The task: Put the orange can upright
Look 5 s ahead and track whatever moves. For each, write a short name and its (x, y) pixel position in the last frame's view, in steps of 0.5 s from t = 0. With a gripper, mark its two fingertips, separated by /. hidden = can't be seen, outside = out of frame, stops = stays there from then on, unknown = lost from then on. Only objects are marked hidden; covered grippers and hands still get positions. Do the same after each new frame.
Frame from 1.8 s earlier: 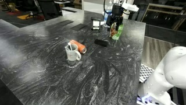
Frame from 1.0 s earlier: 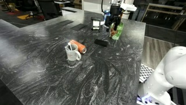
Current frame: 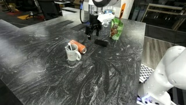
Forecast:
orange can: (78, 47) (78, 47) (78, 47) (78, 47) (78, 47) (78, 47) (80, 46) (82, 44) stops
gripper: (97, 36)/(90, 39) (94, 38)/(86, 42) (93, 38)/(86, 43) (91, 38)/(83, 43) (89, 39)/(81, 44) (87, 43)/(79, 47) (88, 42)/(81, 47) (88, 42)/(81, 47) (89, 43)/(82, 48) (92, 45)/(86, 50) (88, 44)/(85, 51)

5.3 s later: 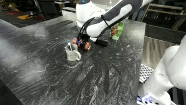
orange can: (81, 44) (81, 44) (81, 44) (86, 43) (96, 39) (106, 39) (110, 48) (114, 57) (118, 57) (119, 58) (120, 59)
gripper: (87, 42)/(83, 49) (86, 43)/(81, 49) (86, 44)/(82, 48) (91, 42)/(86, 46) (100, 37)/(96, 43) (111, 34)/(107, 40) (111, 45)/(107, 50) (119, 53)/(115, 58) (122, 53)/(118, 58) (124, 53)/(120, 59) (124, 54)/(120, 60)

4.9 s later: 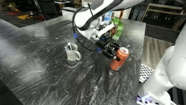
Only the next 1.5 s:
gripper: (124, 54)/(120, 60) (121, 50)/(116, 57) (116, 39)/(110, 46) (105, 31)/(100, 40)

